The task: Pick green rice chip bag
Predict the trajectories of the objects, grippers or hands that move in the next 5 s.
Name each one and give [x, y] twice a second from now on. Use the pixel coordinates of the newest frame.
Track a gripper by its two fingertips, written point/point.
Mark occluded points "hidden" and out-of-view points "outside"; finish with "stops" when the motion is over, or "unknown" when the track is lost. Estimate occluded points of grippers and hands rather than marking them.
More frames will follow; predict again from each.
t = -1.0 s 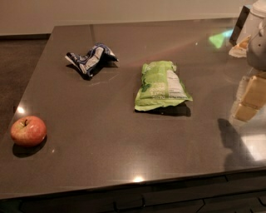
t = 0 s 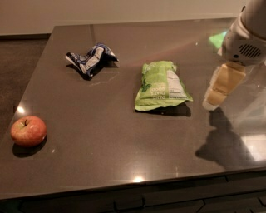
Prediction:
green rice chip bag: [162, 87] [162, 87] [162, 87] [162, 87] [162, 87] [162, 85] [164, 82] [164, 80] [164, 78] [168, 74] [170, 65]
robot gripper: [208, 108]/[219, 52] [191, 103]/[208, 54] [175, 99]/[196, 55] [166, 97]/[187, 58] [161, 96]/[182, 60] [160, 94]/[178, 67] [162, 91]/[174, 76] [165, 85]/[173, 75] [168, 79]/[172, 74] [172, 71]/[176, 66] [174, 59]/[178, 56]

